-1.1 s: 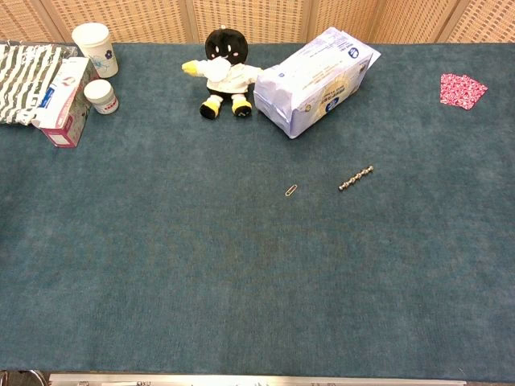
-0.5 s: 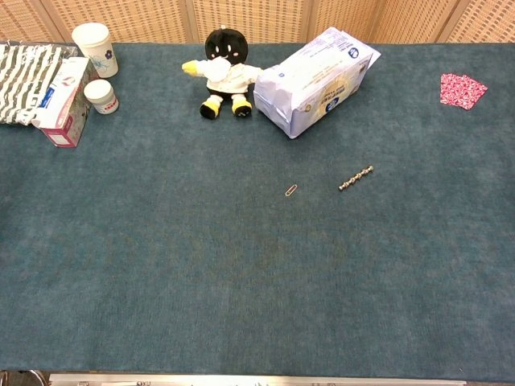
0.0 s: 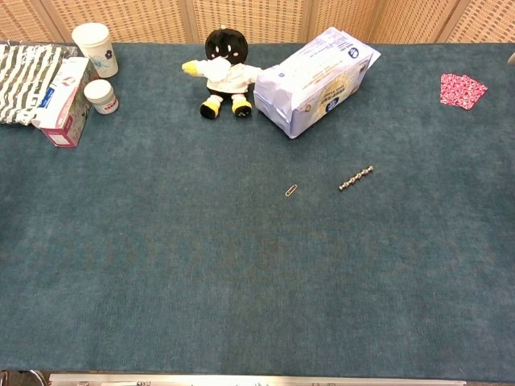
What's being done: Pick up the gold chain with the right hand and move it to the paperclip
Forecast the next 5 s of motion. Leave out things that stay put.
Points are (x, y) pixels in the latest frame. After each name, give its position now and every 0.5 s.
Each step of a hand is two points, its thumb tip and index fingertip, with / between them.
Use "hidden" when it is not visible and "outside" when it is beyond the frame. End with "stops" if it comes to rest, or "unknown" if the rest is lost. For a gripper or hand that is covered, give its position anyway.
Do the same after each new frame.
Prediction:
gold beaded chain: (356, 178) (356, 178) (356, 178) (356, 178) (356, 178) (356, 178) (356, 178) (355, 177) (354, 170) (351, 160) (312, 169)
right robot hand: outside (447, 149)/(442, 130) (404, 167)/(398, 152) (379, 182)/(371, 168) (366, 187)/(358, 175) (352, 189)/(345, 177) (346, 188)/(341, 180) (346, 187)/(341, 180) (343, 179)/(338, 172) (338, 166)/(333, 159) (299, 174)/(294, 167)

